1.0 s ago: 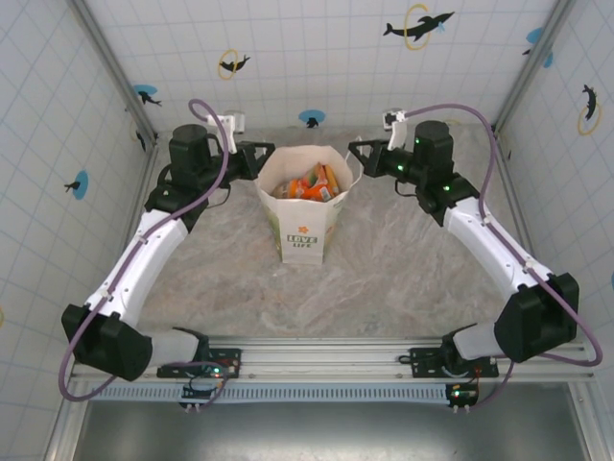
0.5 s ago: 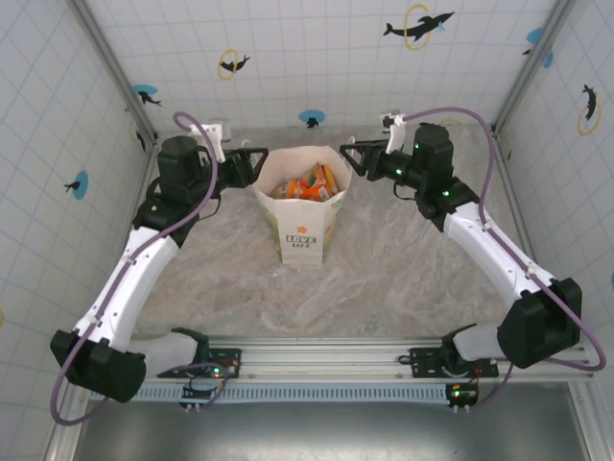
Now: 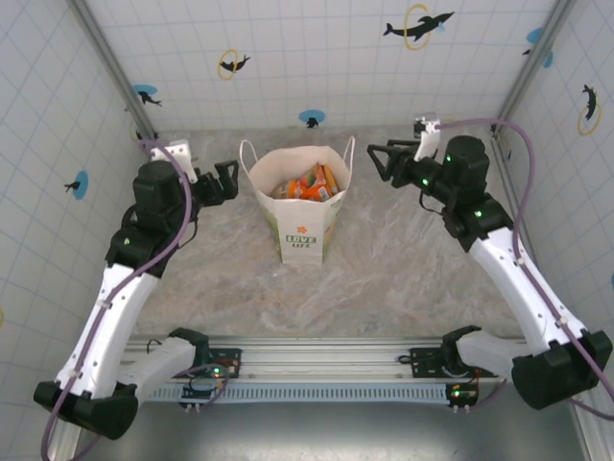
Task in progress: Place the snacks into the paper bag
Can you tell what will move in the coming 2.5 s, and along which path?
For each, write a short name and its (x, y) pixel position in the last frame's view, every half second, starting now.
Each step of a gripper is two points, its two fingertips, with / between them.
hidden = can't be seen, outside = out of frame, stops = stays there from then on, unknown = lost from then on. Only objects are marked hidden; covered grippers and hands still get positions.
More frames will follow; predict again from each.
robot's left gripper: (201, 170)/(236, 164) (173, 227)/(208, 214) (175, 261)/(207, 248) (170, 247)/(202, 234) stops
robot's right gripper: (369, 148)/(387, 143) (413, 203)/(444, 208) (431, 246)/(462, 254) (434, 236)/(465, 243) (425, 238)/(458, 242) (426, 237)/(459, 242)

